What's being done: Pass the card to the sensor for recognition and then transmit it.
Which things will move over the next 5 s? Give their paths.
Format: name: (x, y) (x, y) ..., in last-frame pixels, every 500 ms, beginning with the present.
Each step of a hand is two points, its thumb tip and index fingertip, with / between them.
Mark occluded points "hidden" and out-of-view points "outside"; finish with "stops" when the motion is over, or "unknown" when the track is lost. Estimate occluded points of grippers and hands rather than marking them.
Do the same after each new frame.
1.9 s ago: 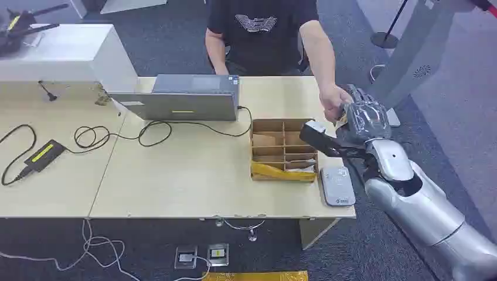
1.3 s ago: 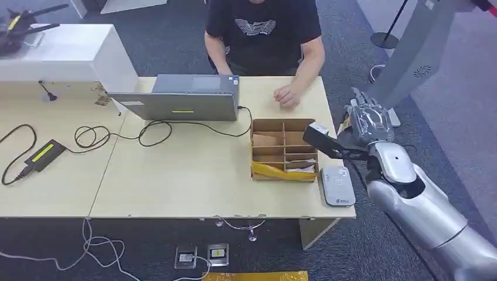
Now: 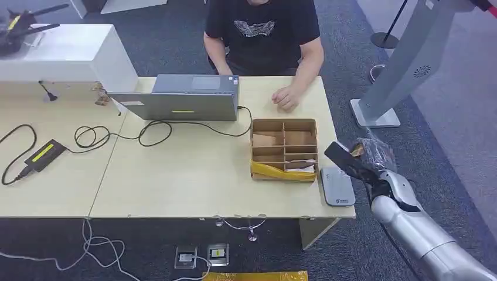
yellow printed card: (359, 150) (356, 156) (353, 162) (349, 164) (349, 163) (349, 148) (349, 130) (342, 121) (331, 118) (320, 115) (285, 101)
robot hand: (355, 154)/(360, 140) (352, 160)/(357, 147) (349, 165)/(354, 153) (346, 167)/(350, 155) (346, 166)/(349, 155) (346, 153)/(351, 139) (346, 136)/(353, 120) (341, 128)/(347, 111) (331, 128)/(336, 109) (321, 127)/(326, 108) (319, 138)/(326, 105)
human hand on the right: (274, 95)/(273, 101) (274, 95)/(273, 101) (274, 95)/(273, 101) (274, 95)/(273, 101) (274, 95)/(273, 101) (276, 94)/(275, 100) (278, 93)/(278, 99) (285, 94)/(286, 101) (295, 97)/(298, 105) (305, 100)/(310, 109) (288, 96)/(291, 100)

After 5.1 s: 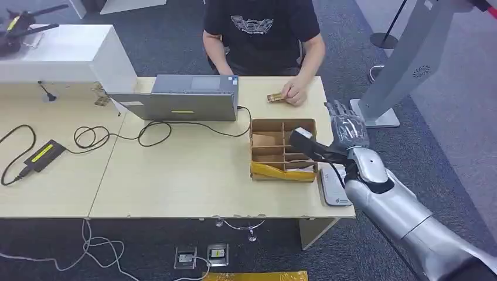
robot hand: (318, 140)/(327, 104) (308, 146)/(311, 106) (307, 148)/(309, 111) (318, 151)/(325, 117) (307, 159)/(311, 125) (295, 167)/(297, 132) (297, 164)/(303, 128) (297, 167)/(302, 131) (295, 169)/(300, 137) (293, 170)/(297, 150) (290, 171)/(294, 163)
human hand on the left: (232, 76)/(229, 82) (234, 76)/(231, 81) (237, 75)/(234, 80) (240, 74)/(237, 79) stops

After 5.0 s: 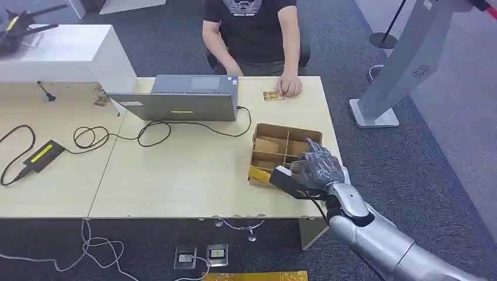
pale printed card: hidden hidden hidden hidden hidden (300, 131) (294, 127) (290, 115) (292, 107) (276, 100) (273, 98)
robot hand: (290, 171)/(294, 163) (285, 175)/(289, 165) (284, 177)/(288, 166) (291, 164)/(292, 155) (302, 143)/(299, 135) (309, 128)/(302, 122) (307, 122)/(298, 116) (302, 112)/(294, 106) (300, 120)/(297, 100) (311, 135)/(318, 91) (359, 124)/(390, 84)
human hand on the right: (279, 92)/(283, 95) (279, 92)/(283, 95) (278, 92)/(282, 95) (277, 92)/(281, 95) (275, 92)/(280, 95) (277, 89)/(280, 95) (274, 82)/(280, 98) (278, 88)/(277, 117) (293, 90)/(282, 106) (278, 93)/(274, 101) (274, 95)/(275, 100)
human hand on the left: (242, 75)/(238, 79) (242, 75)/(238, 79) (242, 75)/(238, 79) (241, 75)/(238, 79) (240, 75)/(236, 80) (237, 75)/(233, 80) (229, 76)/(226, 82) stops

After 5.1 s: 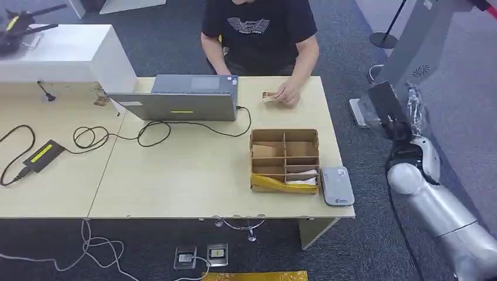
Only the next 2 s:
pale printed card: (273, 98) (274, 99) (271, 98) (277, 100) (305, 106)
robot hand: (370, 121)/(407, 83) (422, 159)/(457, 147) (440, 238)/(474, 226) outside outside
human hand on the right: (274, 95)/(276, 100) (276, 96)/(278, 101) (273, 96)/(275, 101) (280, 93)/(280, 99) (308, 91)/(310, 96)

